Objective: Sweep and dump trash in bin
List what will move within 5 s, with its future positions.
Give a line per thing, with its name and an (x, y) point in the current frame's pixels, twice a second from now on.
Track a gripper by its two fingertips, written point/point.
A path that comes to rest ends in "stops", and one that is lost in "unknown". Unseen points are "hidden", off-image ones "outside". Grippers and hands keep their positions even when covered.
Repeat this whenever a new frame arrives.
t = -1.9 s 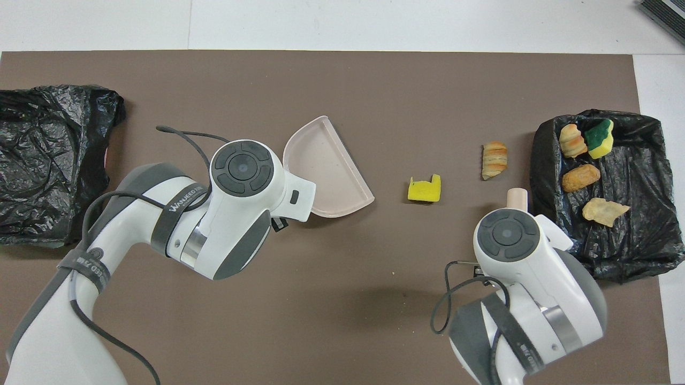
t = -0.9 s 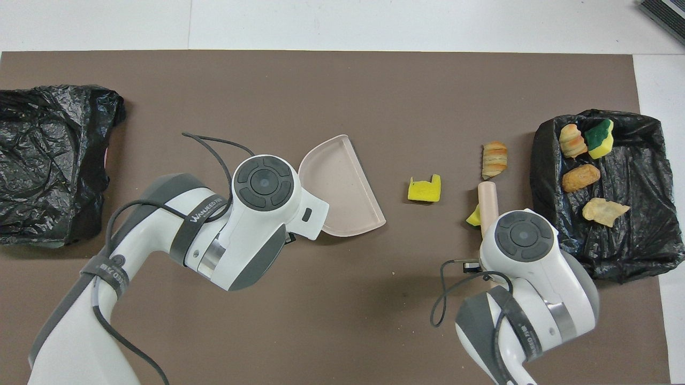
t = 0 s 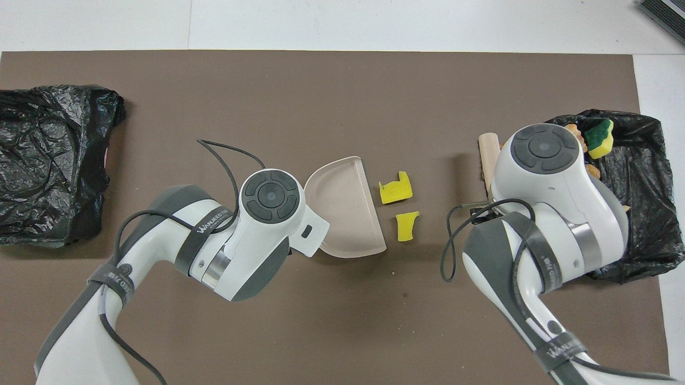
beige dustpan: (331, 211) (332, 220) (333, 224) (333, 224) (333, 224) (333, 224) (333, 224) (328, 219) (310, 205) (261, 189) (135, 176)
beige hand brush: (497, 203) (509, 205) (475, 217) (444, 225) (457, 224) (468, 223) (364, 250) (377, 244) (406, 237) (392, 253) (342, 290)
large yellow sponge piece: (395, 189) (395, 189) (395, 189) (388, 191) (383, 192) (382, 192) (325, 234) (321, 230) (307, 217) (256, 201) (132, 190)
small yellow sponge piece: (407, 226) (407, 226) (407, 226) (407, 226) (407, 226) (407, 226) (348, 253) (347, 249) (332, 237) (282, 224) (161, 215)
striped croissant piece: hidden (491, 159) (451, 170) (415, 181) (407, 184) (407, 185) (328, 205) (327, 200) (313, 186) (264, 168) (141, 154)
robot's left gripper: (279, 232)/(276, 218) (281, 240)/(279, 226) (281, 243)/(278, 229) (281, 246)/(277, 232) (281, 245)/(277, 232) (280, 246)/(277, 232) (279, 246)/(276, 232) (277, 241)/(274, 228) (253, 218)/(251, 204) (180, 201)/(178, 186) (31, 193)/(28, 176)
robot's right gripper: (510, 225)/(497, 226) (533, 222)/(521, 223) (488, 236)/(477, 239) (457, 246)/(446, 249) (493, 236)/(482, 239) (432, 256)/(422, 258) (372, 275)/(362, 277) (394, 268)/(383, 270) (422, 264)/(410, 267) (399, 286)/(387, 288) (339, 327)/(327, 328)

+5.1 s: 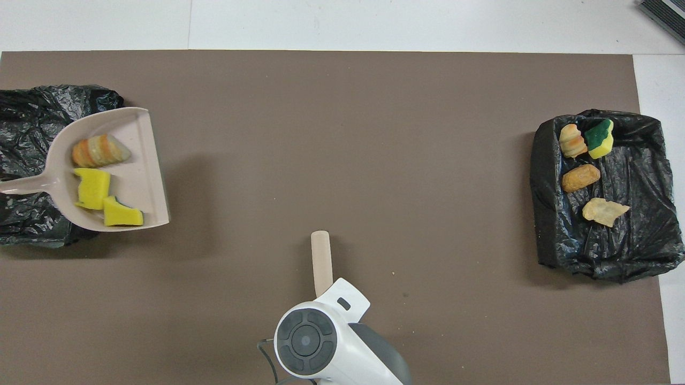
beige dustpan: (94, 172) (13, 175) (6, 147) (1, 123) hidden hidden (14, 148) (89, 146) (209, 140) (275, 132) (306, 139)
large yellow sponge piece: (92, 187) (5, 191) hidden hidden hidden (2, 168) hidden hidden (2, 168) stops
small yellow sponge piece: (122, 213) (31, 218) (15, 212) (2, 206) (5, 202) (6, 208) stops
striped croissant piece: (101, 151) (19, 152) (39, 146) (58, 141) (64, 141) (64, 141) (64, 141) hidden hidden (64, 141) (64, 141)
robot's left gripper: outside outside outside outside outside outside outside (27, 165)/(21, 147) (173, 187)/(160, 176) (263, 183)/(249, 179) (311, 195)/(297, 193)
robot's right gripper: (332, 332)/(320, 333) (334, 334)/(316, 335) (362, 306)/(316, 308) (406, 251)/(357, 261) (483, 196)/(435, 209) (566, 167)/(514, 180) (607, 168)/(552, 178) (644, 170)/(585, 175) (655, 171)/(596, 174) (670, 176)/(609, 171) (661, 184)/(602, 179)

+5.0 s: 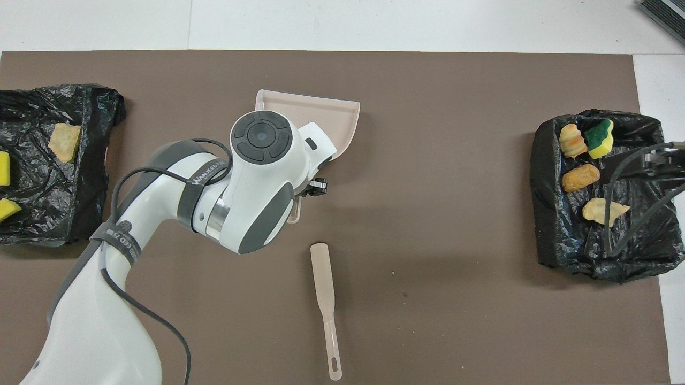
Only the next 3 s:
beige dustpan: (305, 139) (327, 154) (330, 153) stops
robot's left gripper: (310, 194)/(296, 193) (332, 201)/(319, 200) (336, 191)/(307, 189) (289, 171)/(245, 170) (194, 172)/(143, 165) (100, 179)/(41, 170) (72, 184)/(9, 173)

